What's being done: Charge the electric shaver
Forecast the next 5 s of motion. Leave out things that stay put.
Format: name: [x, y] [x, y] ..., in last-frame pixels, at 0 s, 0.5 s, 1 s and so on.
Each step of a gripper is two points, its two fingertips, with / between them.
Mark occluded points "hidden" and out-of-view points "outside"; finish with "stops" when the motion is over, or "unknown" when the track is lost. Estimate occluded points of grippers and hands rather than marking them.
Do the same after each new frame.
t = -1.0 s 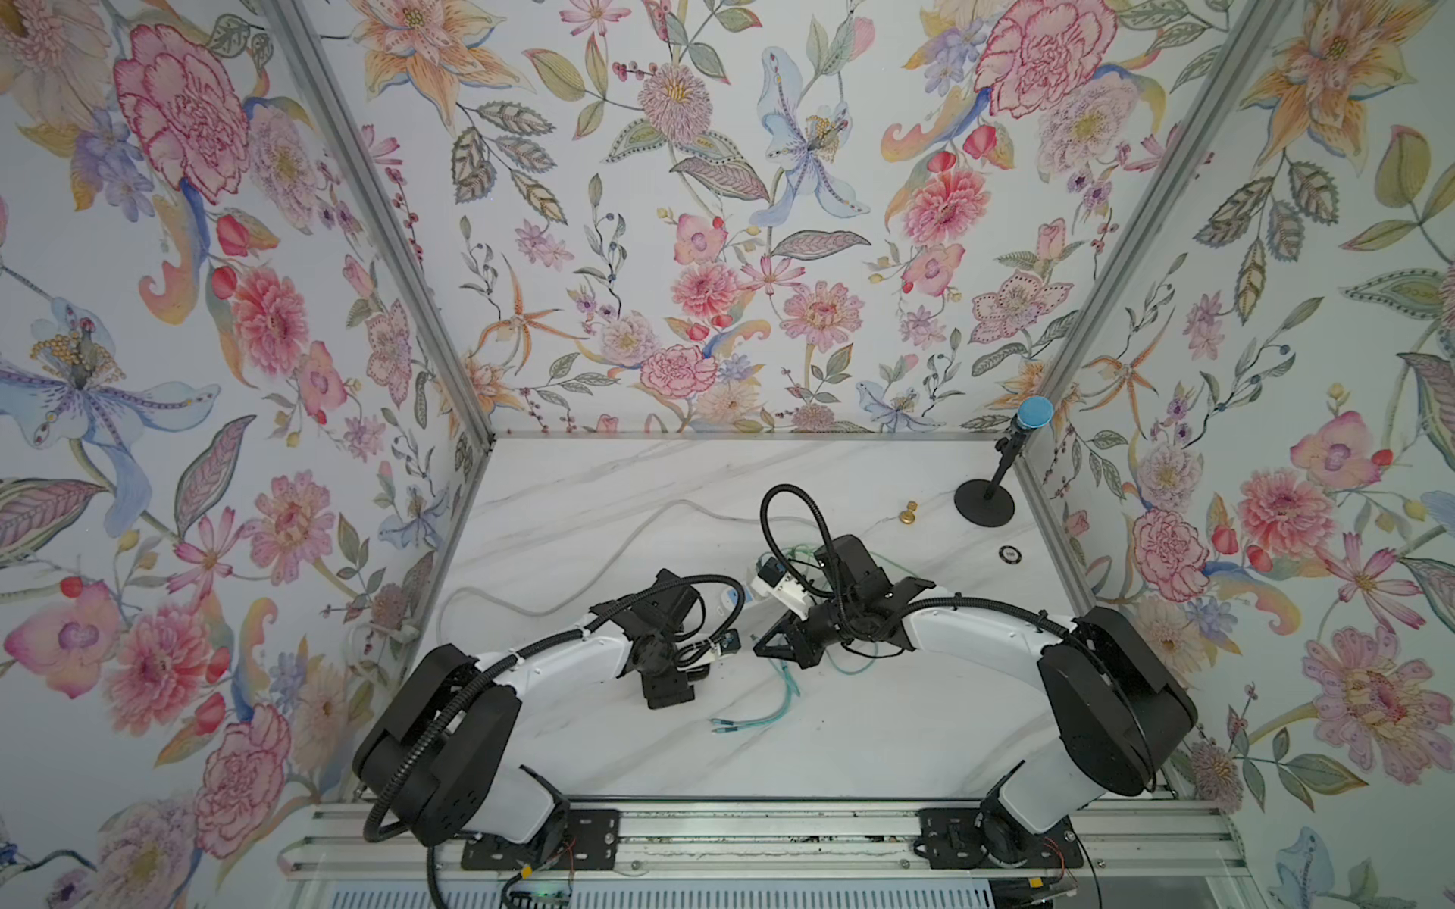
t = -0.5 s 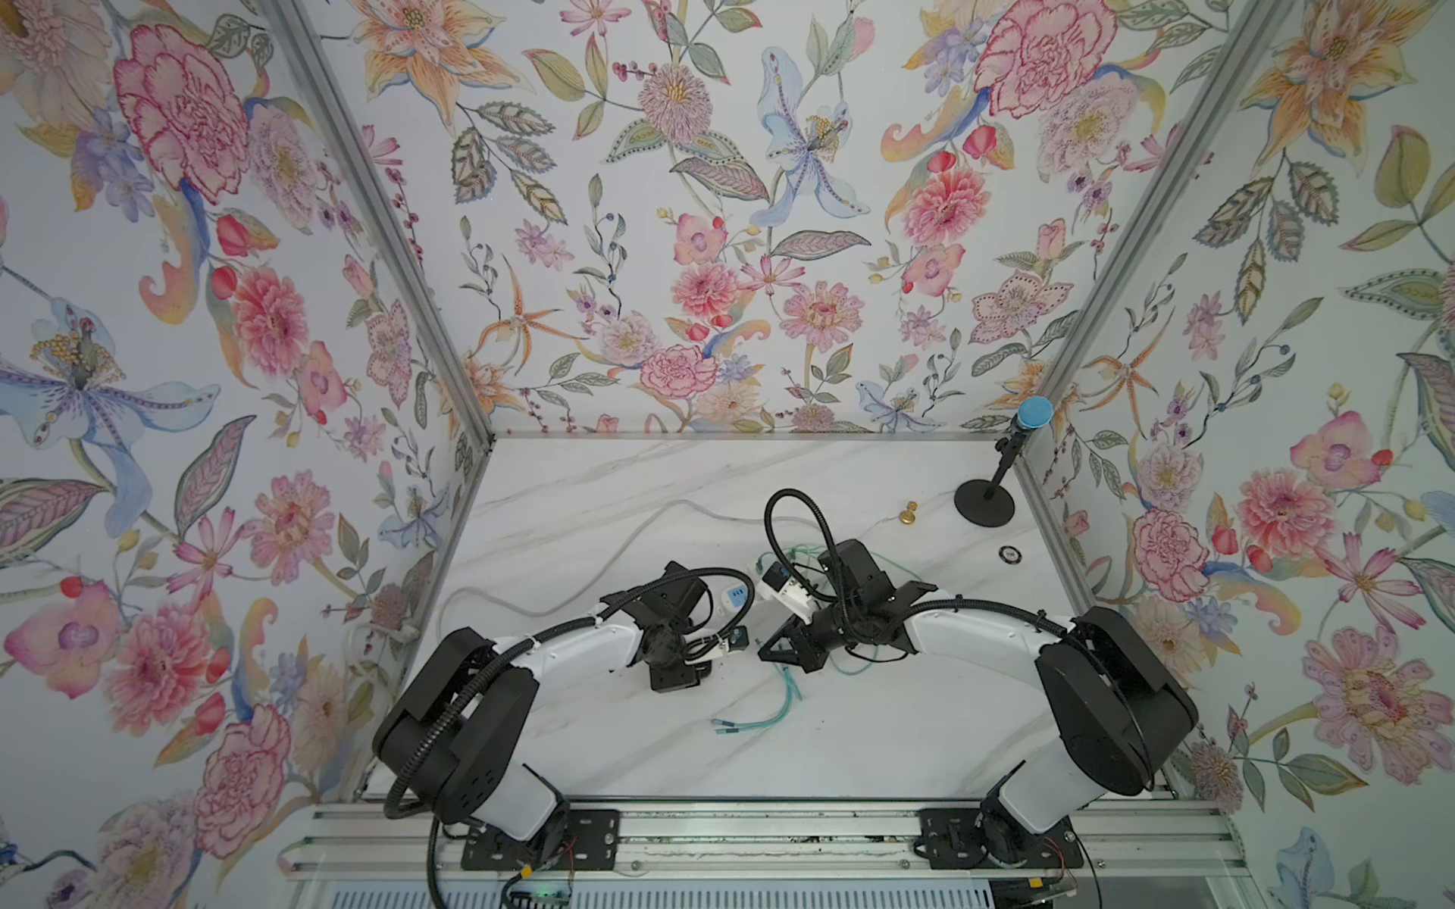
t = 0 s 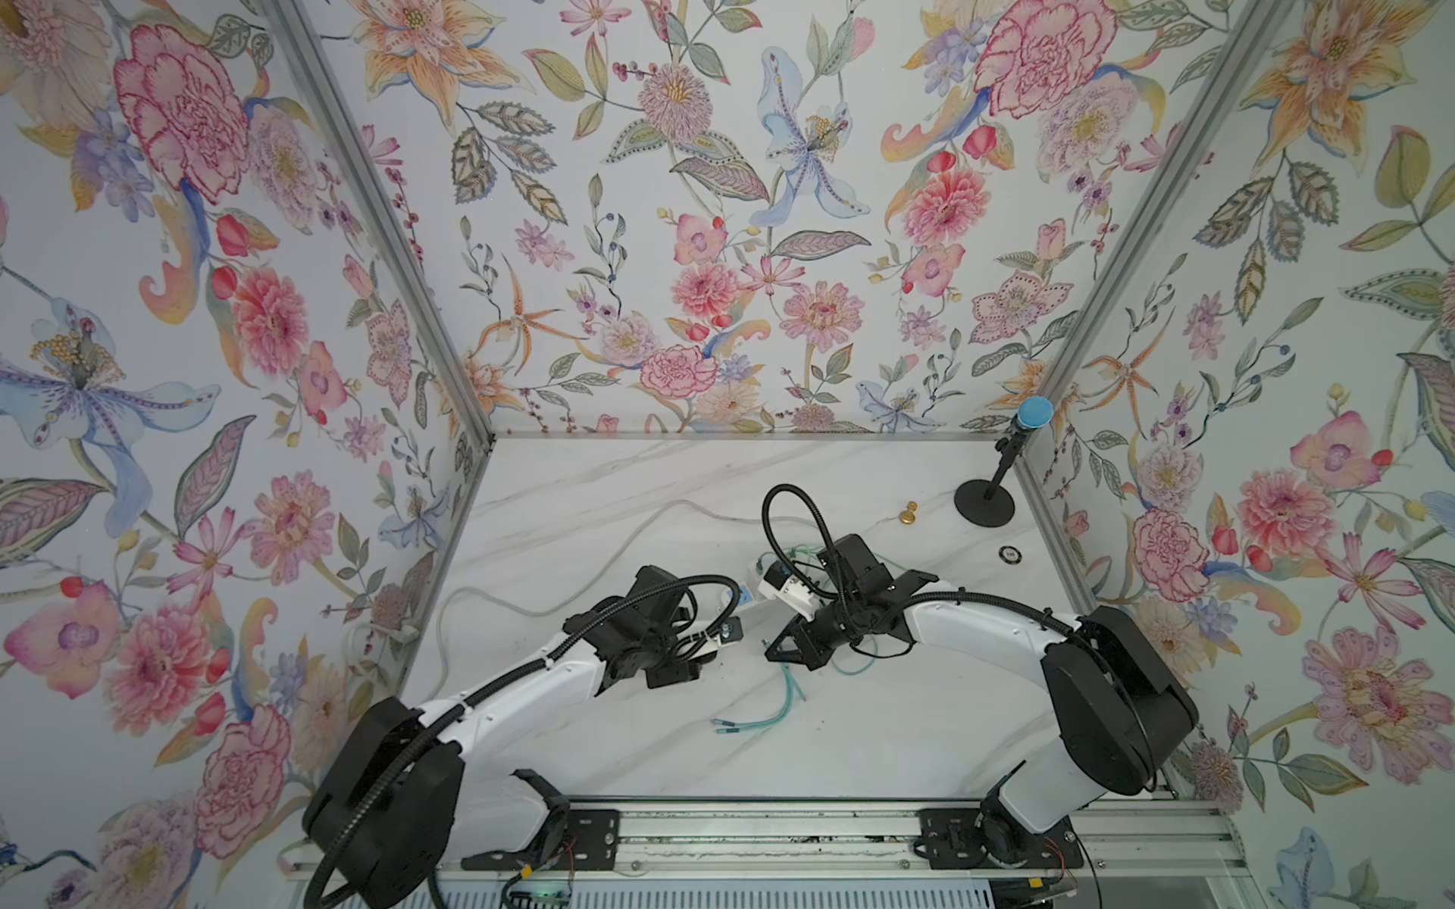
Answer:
black electric shaver: [673, 666] [689, 645] [691, 645] [693, 648] [693, 650] [697, 653] [700, 656] [705, 660] [712, 664] stops
robot's left gripper: [692, 632]/[698, 666] [690, 632]/[695, 669] [691, 631]/[696, 667] [695, 634]/[699, 671] [694, 635]/[698, 672] [695, 637]/[697, 673] [701, 639]/[698, 674] [713, 647]/[706, 682] stops
robot's right gripper: [768, 656]/[769, 655] [741, 657]/[742, 655] [737, 671]/[737, 670] [730, 669]/[731, 667] [727, 668]/[728, 666] [727, 671]/[728, 670] [731, 680]/[731, 678] [739, 686]/[740, 685] stops

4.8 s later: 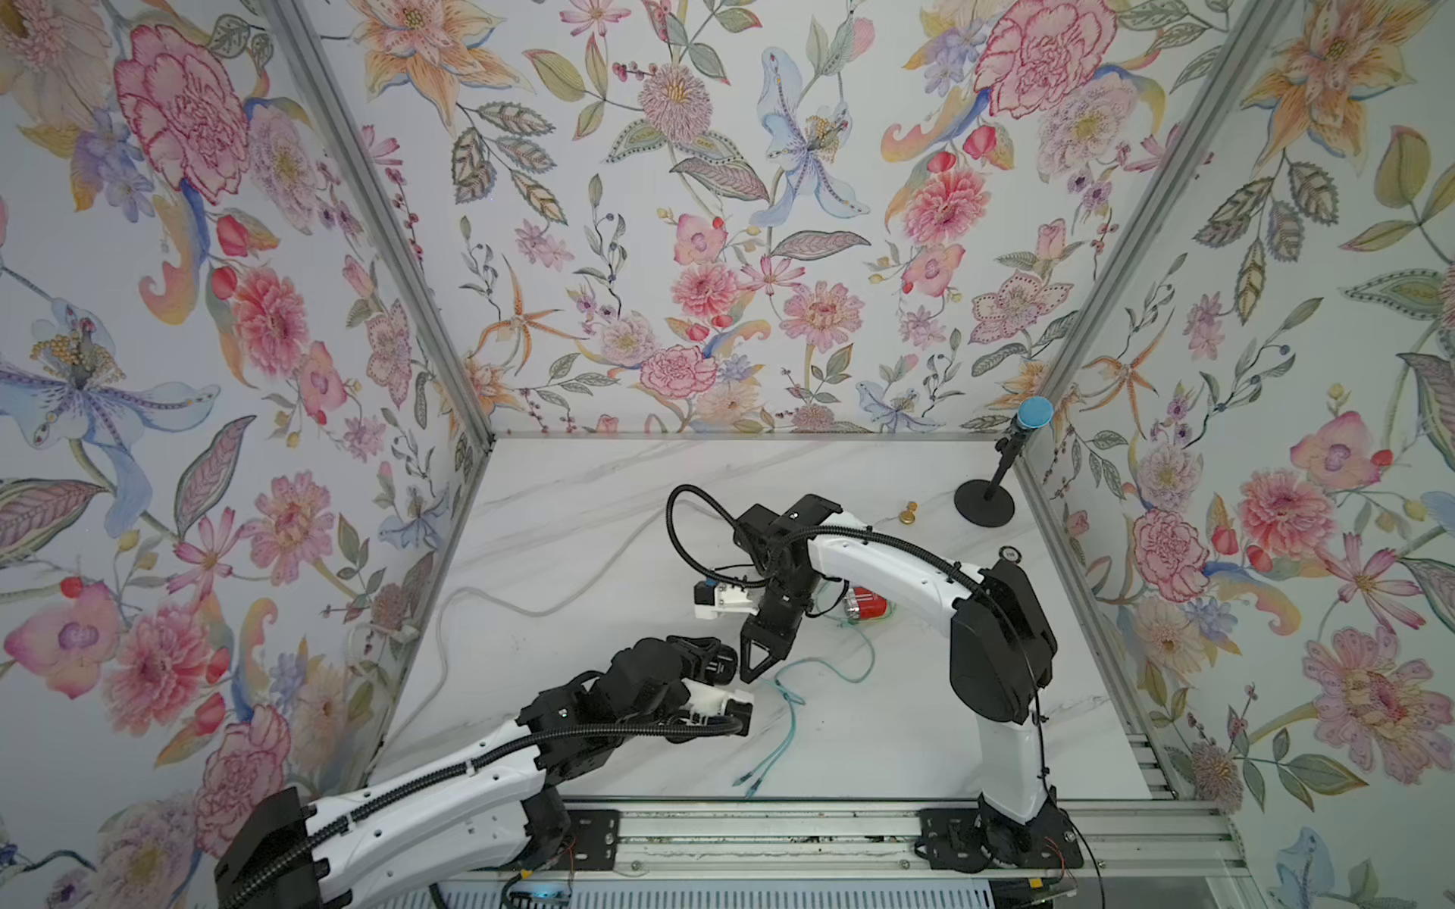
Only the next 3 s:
black electric shaver: [714, 661] [712, 686] [710, 694] [713, 690] [719, 684] [727, 675] [732, 670]
robot's left gripper: [720, 647]/[715, 681] [720, 679]/[717, 715] [714, 665]/[714, 701] [730, 654]/[732, 688] [728, 631]/[737, 693] [563, 557]/[627, 561] [509, 568]/[570, 561]
robot's right gripper: [744, 678]/[745, 677] [755, 653]/[759, 640] [820, 606]/[834, 592] [850, 582]/[869, 573] [869, 572]/[914, 564] [957, 577]/[1020, 591] [953, 570]/[1011, 583]

